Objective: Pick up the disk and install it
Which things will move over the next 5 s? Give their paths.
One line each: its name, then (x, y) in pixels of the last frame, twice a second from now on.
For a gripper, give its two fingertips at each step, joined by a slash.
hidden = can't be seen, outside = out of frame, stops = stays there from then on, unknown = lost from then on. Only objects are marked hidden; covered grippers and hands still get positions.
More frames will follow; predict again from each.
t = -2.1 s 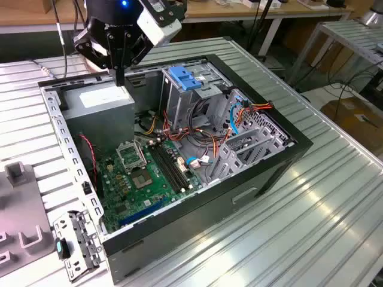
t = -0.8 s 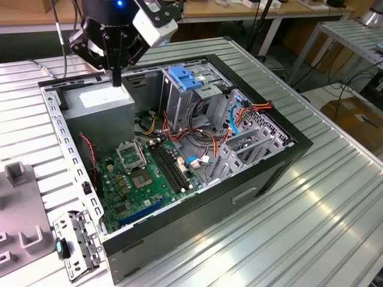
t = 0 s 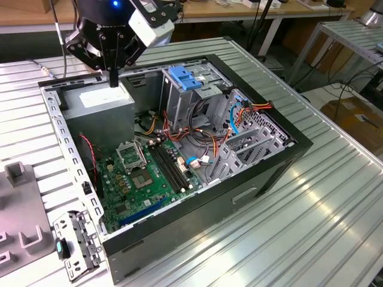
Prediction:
gripper: (115, 86)/(115, 86) (113, 87)/(112, 87) (111, 87)/(111, 87) (109, 88)/(109, 88) (108, 88)/(107, 88) (106, 89)/(105, 89) (104, 89)/(104, 89) (101, 90)/(101, 90) (99, 90)/(99, 90) (97, 91)/(97, 91) (95, 91)/(95, 91)

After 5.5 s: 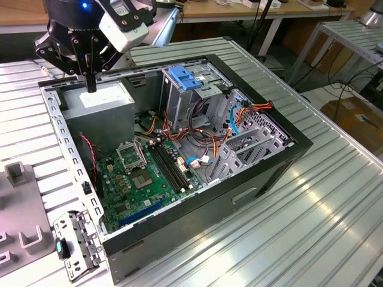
gripper: (93, 92)/(93, 92) (91, 92)/(91, 92) (89, 93)/(89, 93) (87, 93)/(87, 93) (85, 94)/(84, 94) (83, 94)/(82, 94) (80, 95)/(80, 95) (78, 95)/(78, 95) (76, 96)/(75, 96) (73, 96)/(73, 96) (71, 97)/(70, 97)

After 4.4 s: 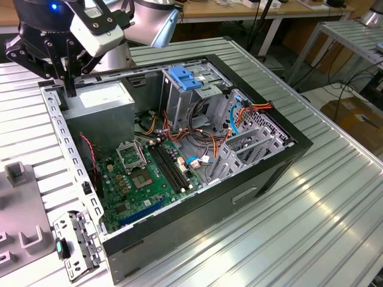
gripper: (73, 96)/(73, 96) (71, 97)/(71, 97) (69, 97)/(68, 97) (66, 98)/(66, 98) (64, 98)/(64, 98) (61, 99)/(61, 99) (59, 99)/(59, 100) (57, 100)/(57, 100) (54, 101)/(54, 101) (51, 101)/(51, 101) (48, 102)/(48, 102)

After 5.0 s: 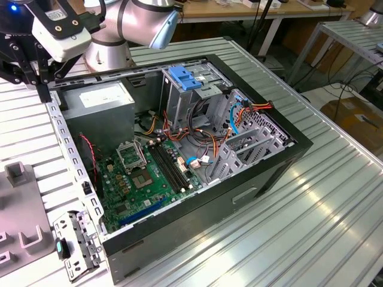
gripper: (48, 102)/(48, 102) (45, 103)/(45, 103) (43, 103)/(42, 103) (40, 104)/(40, 104) (38, 104)/(37, 104) (35, 105)/(35, 105) (32, 105)/(32, 106) (30, 106)/(29, 106) (27, 107)/(27, 107) (24, 107)/(24, 107) (21, 108)/(21, 108)

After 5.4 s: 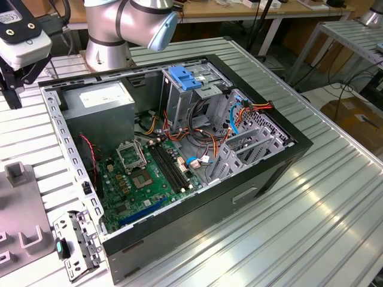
gripper: (19, 109)/(19, 109) (16, 109)/(15, 109) (12, 110)/(12, 110) (9, 111)/(9, 111) (5, 112)/(5, 112) (0, 113)/outside outside outside outside outside outside

